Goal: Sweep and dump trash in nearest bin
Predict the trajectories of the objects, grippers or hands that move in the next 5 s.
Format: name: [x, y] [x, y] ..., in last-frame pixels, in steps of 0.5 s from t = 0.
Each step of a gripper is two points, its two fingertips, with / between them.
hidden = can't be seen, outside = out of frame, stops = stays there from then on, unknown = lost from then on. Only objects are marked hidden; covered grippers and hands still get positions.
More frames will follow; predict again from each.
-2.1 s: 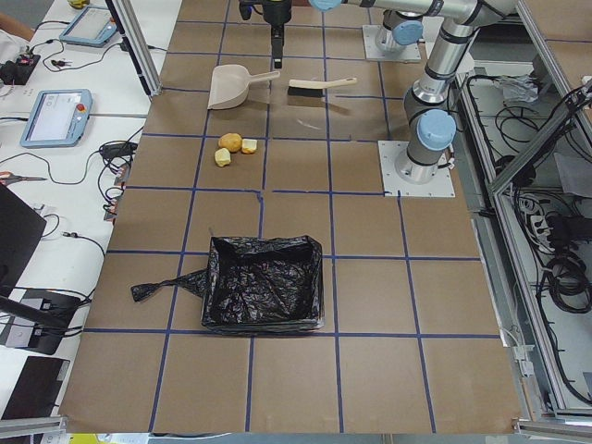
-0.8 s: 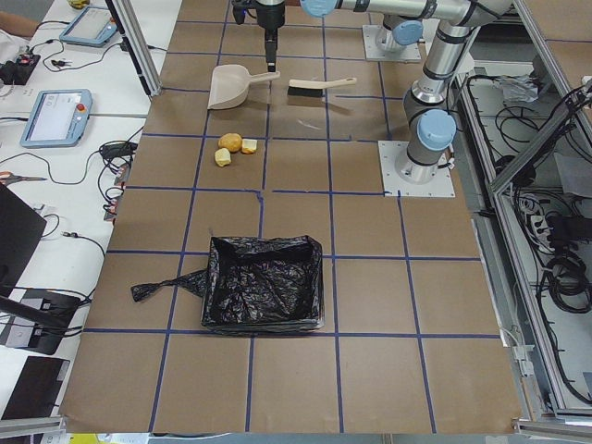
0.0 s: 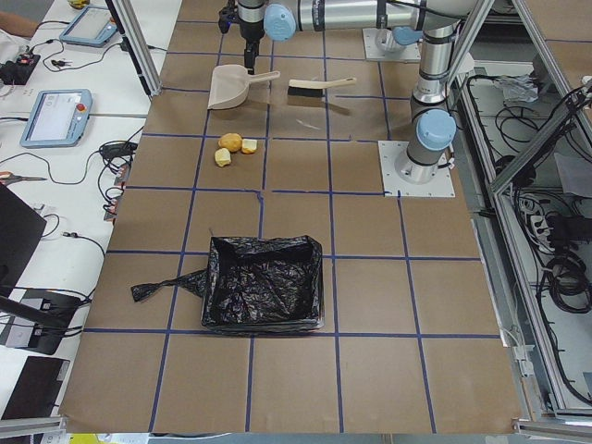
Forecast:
beige dustpan: [235, 86] [235, 86] [235, 86] [235, 86] [235, 86] [235, 86] [233, 83] [225, 83] [214, 84] [204, 84] [208, 100]
robot's left gripper: [252, 75]/[257, 57] [251, 74]/[255, 58] [256, 77]/[261, 62] [262, 82]/[266, 67] [269, 83]/[273, 69] [270, 85]/[273, 72] [269, 86]/[272, 76] [265, 83]/[266, 78] [253, 82]/[254, 76] [243, 83]/[245, 76] [242, 100]/[245, 94]
robot's right gripper: outside outside outside outside outside outside outside outside outside [293, 12]/[291, 1] [304, 34]/[303, 23]

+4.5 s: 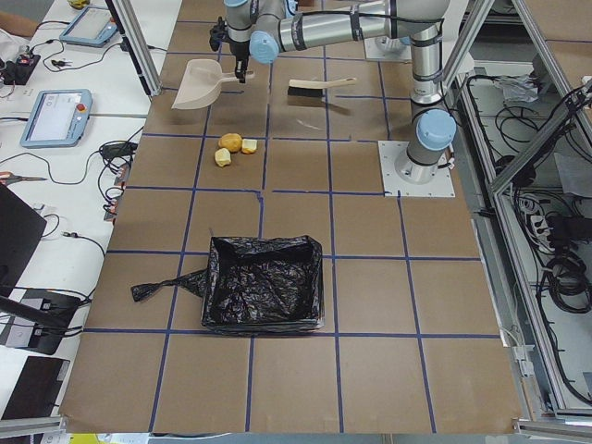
beige dustpan: [204, 84] [208, 100] [212, 115] [216, 131] [225, 146] [228, 167] [228, 181] [228, 184] stops
beige brush with black bristles: [315, 87] hidden hidden hidden [315, 87] [315, 87] [315, 87] [315, 87] [315, 87] [308, 80] [299, 78]
robot's left gripper: [243, 83]/[245, 77] [242, 100]/[245, 94] [245, 118]/[250, 112] [246, 143]/[254, 138] [245, 167]/[254, 164] [232, 195]/[243, 193] [226, 209]/[237, 208] [227, 210]/[237, 209] [221, 215]/[231, 215] [219, 211]/[229, 211] [220, 210]/[230, 210]
robot's right gripper: [293, 12]/[291, 2] [304, 34]/[303, 23] [319, 56]/[318, 43] [331, 76]/[330, 63] [335, 90]/[335, 78] [336, 94]/[336, 81] [337, 95]/[338, 83] [337, 92]/[337, 85] [337, 90]/[337, 86] [330, 85]/[331, 81] [319, 78]/[320, 75]

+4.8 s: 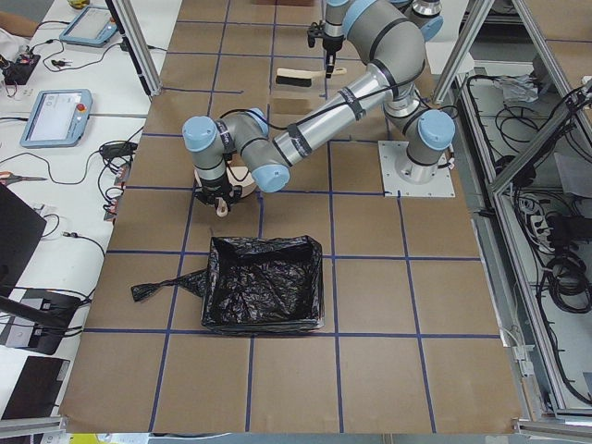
beige brush with black bristles: [303, 76] [292, 80] [281, 85] [275, 87] hidden hidden hidden hidden hidden [250, 144] [253, 139]
robot's right gripper: [325, 80]/[325, 76] [308, 81]/[310, 77] [294, 96]/[298, 92] [287, 115]/[291, 112] [281, 127]/[285, 124] [278, 136]/[282, 132] [279, 138]/[282, 134] [274, 140]/[275, 136] [268, 141]/[267, 137] [265, 143]/[262, 139] [265, 136]/[263, 132]

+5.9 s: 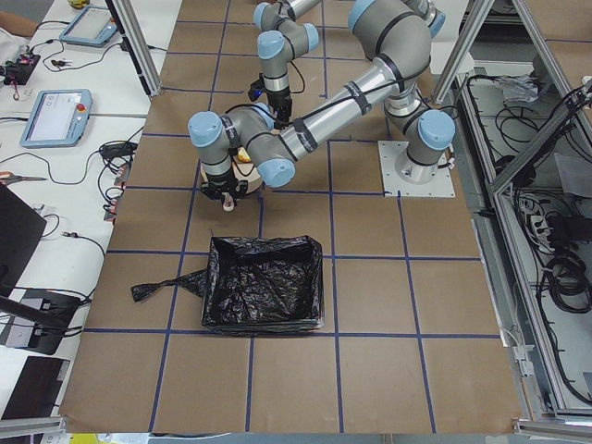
beige brush with black bristles: hidden hidden hidden [250, 156] [252, 154] [255, 152] [254, 141] [253, 123] [254, 105] [276, 79] [284, 83]
robot's left gripper: [226, 205]/[236, 204] [226, 205]/[236, 204] [226, 205]/[235, 204] [226, 204]/[236, 203] [226, 203]/[236, 202] [227, 202]/[237, 201] [228, 202]/[238, 201] [228, 201]/[237, 200] [229, 201]/[239, 200] [231, 203]/[241, 201] [237, 207]/[248, 204]
robot's right gripper: [283, 138]/[285, 134] [284, 150]/[286, 147] [276, 157]/[276, 153] [273, 156]/[273, 153] [277, 156]/[277, 152] [282, 153]/[282, 149] [283, 143]/[282, 139] [275, 126]/[275, 121] [278, 99]/[278, 94] [298, 82]/[299, 77] [308, 85]/[308, 81]

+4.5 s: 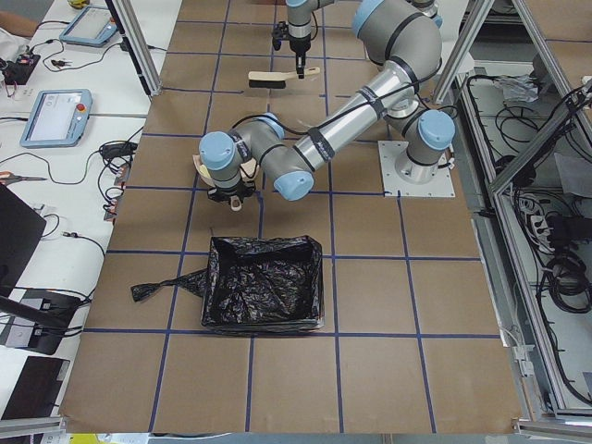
beige dustpan: [226, 173] [224, 178] [227, 189] [241, 212] [264, 246] [287, 282] [282, 290] [277, 295] [276, 297] [276, 299] [261, 267]
beige brush with black bristles: [277, 79] [284, 84] [289, 87] [291, 87] [292, 87] [292, 87] [292, 87] [292, 87] [292, 87] [292, 87] hidden
orange potato-like lump: hidden hidden [213, 175] [224, 203] [244, 236] [266, 271] [265, 266] [264, 261] [267, 265] [269, 269] [269, 269]
pale yellow chunk: [207, 170] [207, 178] [211, 192] [224, 221] [246, 257] [269, 294] [265, 286] [264, 277] [276, 272] [288, 266] [292, 267]
small orange and cream bread piece: hidden hidden [239, 167] [252, 191] [272, 223] [293, 256] [294, 262] [289, 267] [269, 275] [249, 282] [249, 282]
robot's left gripper: [231, 203]/[241, 201] [237, 207]/[248, 204] [251, 222]/[262, 218] [283, 256]/[294, 249] [320, 293]/[330, 284] [336, 319]/[346, 310] [332, 321]/[342, 313] [321, 322]/[332, 314] [311, 317]/[323, 310] [316, 319]/[328, 311] [304, 306]/[317, 300]
robot's right gripper: [298, 82]/[299, 77] [308, 85]/[308, 81] [312, 87]/[312, 83] [314, 87]/[314, 83] [315, 89]/[315, 85] [315, 93]/[314, 81] [306, 87]/[306, 75] [287, 66]/[289, 54] [277, 34]/[278, 22] outside outside

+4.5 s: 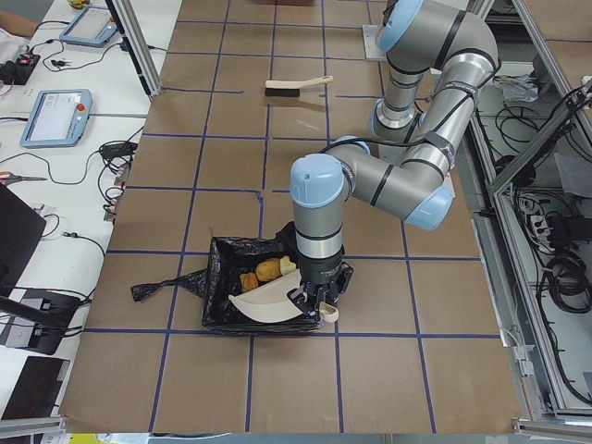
beige dustpan: [276, 299] [261, 266] [245, 234] [231, 201] [222, 166] [213, 132] [208, 105] [210, 91] [213, 82] [216, 80] [219, 82]
pale yellow chunk: [288, 266] [292, 267] [297, 268] stops
robot's left gripper: [316, 319]/[328, 311] [304, 306]/[317, 300] [295, 273]/[309, 268] [255, 211]/[268, 208] [235, 163]/[246, 159] [233, 135]/[242, 131] [236, 109]/[243, 105] [241, 91]/[246, 86] [247, 81]/[250, 76] [252, 80]/[254, 75] [253, 82]/[255, 77]

